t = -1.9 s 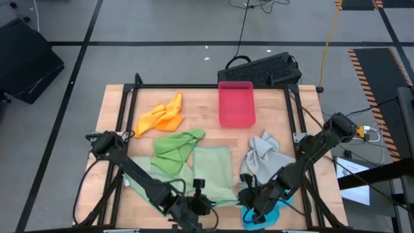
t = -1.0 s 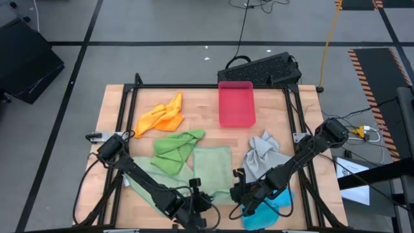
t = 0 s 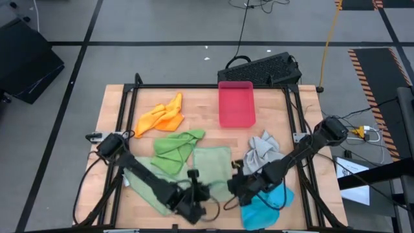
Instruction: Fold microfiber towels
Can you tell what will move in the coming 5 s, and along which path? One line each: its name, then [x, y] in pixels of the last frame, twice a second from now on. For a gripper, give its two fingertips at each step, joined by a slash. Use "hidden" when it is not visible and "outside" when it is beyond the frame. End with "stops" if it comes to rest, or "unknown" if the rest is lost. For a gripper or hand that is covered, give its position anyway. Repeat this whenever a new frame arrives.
robot's left gripper: [211, 185]/[211, 186] [206, 156]/[206, 157] [206, 153]/[206, 153] [209, 172]/[210, 172] [215, 178]/[216, 179] [224, 183]/[224, 184] [225, 185]/[225, 185] [226, 186]/[226, 187] [226, 188]/[226, 191] [212, 184]/[214, 197] [217, 179]/[220, 189]
robot's right gripper: [228, 182]/[228, 182] [227, 159]/[227, 159] [227, 155]/[227, 155] [228, 166]/[228, 166] [231, 172]/[231, 172] [240, 184]/[241, 177] [238, 188]/[238, 179] [228, 186]/[228, 177] [224, 180]/[224, 179] [223, 177]/[223, 177] [221, 174]/[221, 174]

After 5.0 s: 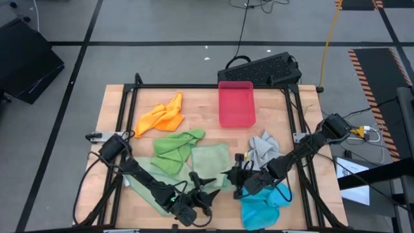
pale green towel: [212, 168] [212, 168] [212, 168] [213, 168] [213, 168] [214, 168] [215, 168] [218, 167] [228, 157] [233, 147] [232, 149]
robot's left gripper: [217, 179]/[220, 189] [217, 167]/[222, 175] [220, 175]/[221, 175] [227, 180]/[227, 181] [231, 183]/[231, 183] [231, 183]/[231, 184] [232, 181]/[232, 182] [220, 172]/[221, 180] [203, 161]/[204, 169] [206, 164]/[207, 171] [206, 161]/[206, 166]
robot's right gripper: [221, 174]/[221, 174] [219, 170]/[219, 170] [220, 176]/[220, 175] [227, 188]/[226, 181] [228, 189]/[226, 184] [227, 186]/[226, 182] [227, 183]/[226, 182] [238, 169]/[238, 169] [253, 145]/[253, 145] [254, 133]/[254, 133] [250, 135]/[250, 135]

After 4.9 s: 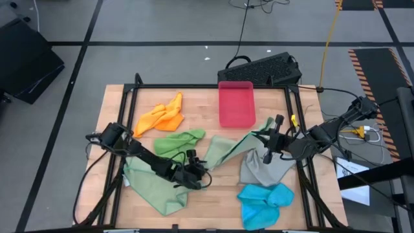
pale green towel: [233, 146] [228, 162] [217, 168] [215, 159] [214, 159] [215, 159] [215, 159] [215, 161] [219, 167] [226, 173] [224, 169]
pale green towel: [160, 183] [160, 183] [160, 183] [160, 183] [160, 183] [160, 183] [160, 183] [160, 183] [164, 188] [168, 195] [167, 193]
robot's left gripper: [205, 161]/[206, 168] [203, 179]/[203, 180] [191, 156]/[191, 157] [191, 161]/[192, 167] [195, 177]/[196, 183] [198, 185]/[198, 191] [197, 180]/[196, 186] [197, 182]/[197, 182] [200, 187]/[200, 187] [184, 179]/[184, 180] [179, 177]/[179, 178]
robot's right gripper: [251, 133]/[251, 132] [249, 153]/[249, 153] [246, 148]/[246, 148] [241, 137]/[241, 137] [240, 139]/[240, 139] [240, 139]/[240, 139] [240, 139]/[240, 139] [240, 139]/[240, 139] [250, 149]/[250, 149] [252, 148]/[252, 148] [252, 142]/[252, 142]

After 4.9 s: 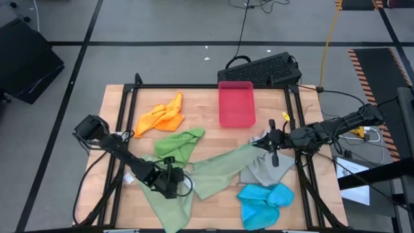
pale green towel: [167, 193] [168, 191] [168, 190] [169, 189] [168, 186] [168, 186] [167, 186] [167, 186] [172, 142] [167, 125] [166, 125]
robot's left gripper: [180, 176]/[180, 177] [178, 176]/[179, 179] [170, 168]/[171, 169] [178, 158]/[179, 162] [154, 141]/[157, 146] [165, 140]/[166, 140] [182, 154]/[182, 161] [181, 168]/[181, 170] [174, 126]/[174, 127] [164, 115]/[165, 117] [166, 116]/[170, 124]

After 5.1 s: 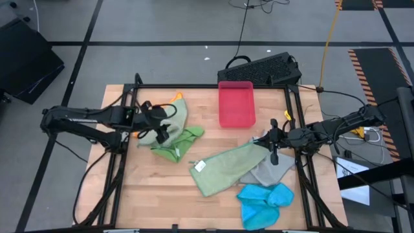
robot's left gripper: [166, 117]/[171, 125] [182, 145]/[184, 155] [193, 162]/[194, 171] [191, 167]/[189, 175] [193, 169]/[193, 170] [196, 160]/[196, 160] [196, 156]/[196, 157] [196, 153]/[195, 159] [193, 159]/[192, 166] [200, 163]/[199, 164] [194, 185]/[194, 185]
robot's right gripper: [253, 142]/[253, 142] [253, 142]/[253, 142] [254, 140]/[254, 140] [254, 139]/[254, 139] [254, 139]/[254, 139] [253, 141]/[253, 141] [254, 141]/[254, 141] [253, 141]/[253, 141] [253, 141]/[253, 141] [251, 141]/[251, 141] [238, 145]/[238, 145]

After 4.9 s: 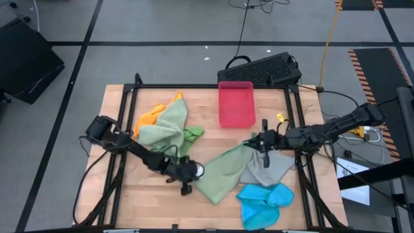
pale green towel: [224, 171] [221, 172] [217, 174] [216, 174] [215, 170] [213, 166] [213, 170] [213, 172] stops
robot's left gripper: [195, 180]/[195, 180] [200, 192]/[200, 192] [207, 164]/[207, 166] [215, 131]/[219, 143] [218, 132]/[220, 139] [220, 136]/[220, 136] [218, 154]/[218, 155] [216, 162]/[216, 162] stops
robot's right gripper: [242, 143]/[242, 143] [221, 144]/[221, 144] [222, 138]/[222, 138] [221, 138]/[221, 138] [219, 137]/[219, 137] [224, 141]/[224, 137] [238, 147]/[237, 137] [233, 149]/[230, 136] [228, 145]/[222, 134] [227, 147]/[220, 138] [227, 146]/[224, 143]

